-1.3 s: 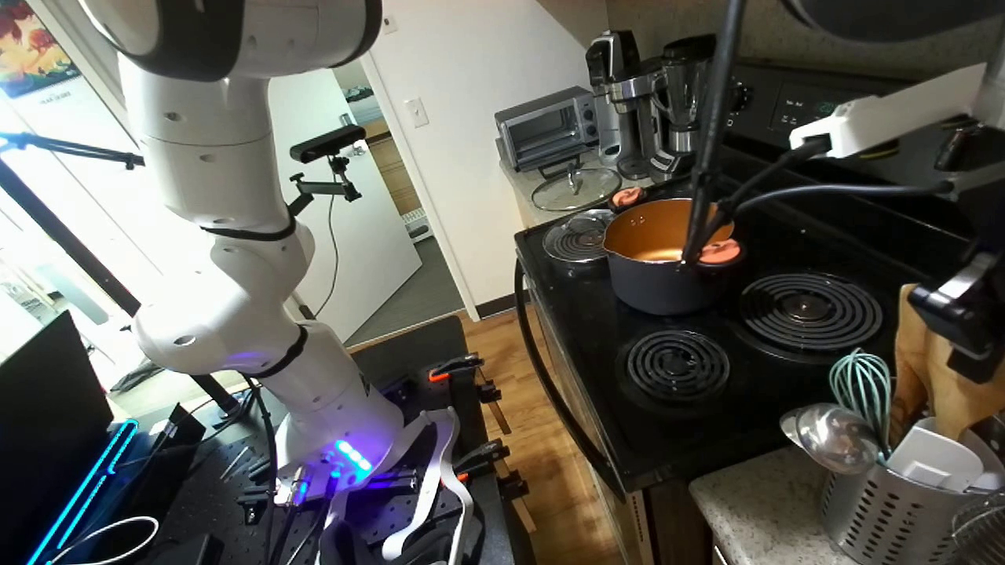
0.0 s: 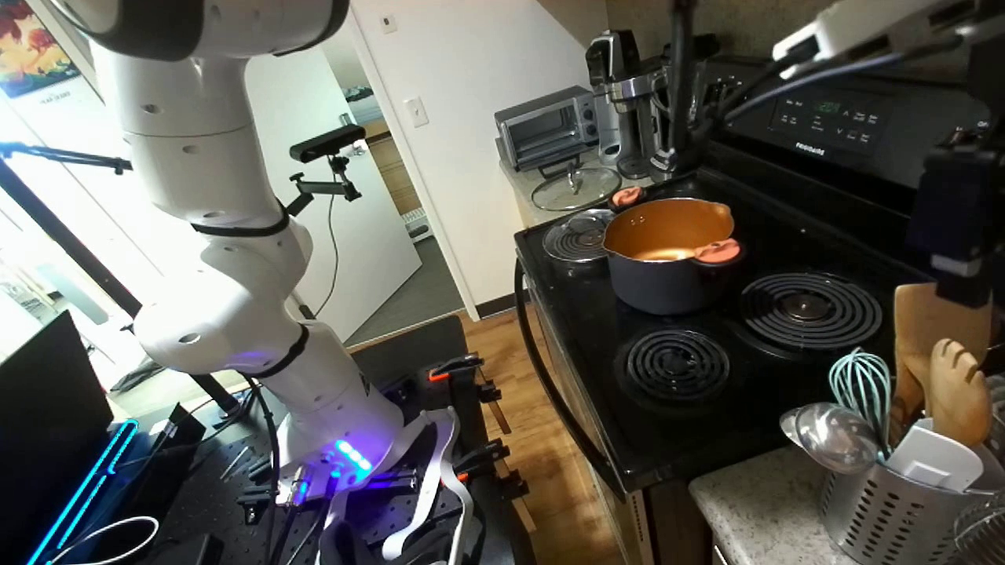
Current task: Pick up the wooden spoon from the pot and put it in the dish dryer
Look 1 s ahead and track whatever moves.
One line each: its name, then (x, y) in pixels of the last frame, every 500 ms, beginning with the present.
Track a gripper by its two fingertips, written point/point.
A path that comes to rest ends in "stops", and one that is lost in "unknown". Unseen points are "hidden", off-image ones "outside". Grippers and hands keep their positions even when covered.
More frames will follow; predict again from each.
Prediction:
gripper: (974, 303)/outside (861, 197)/(934, 144) (726, 200)/(774, 160)

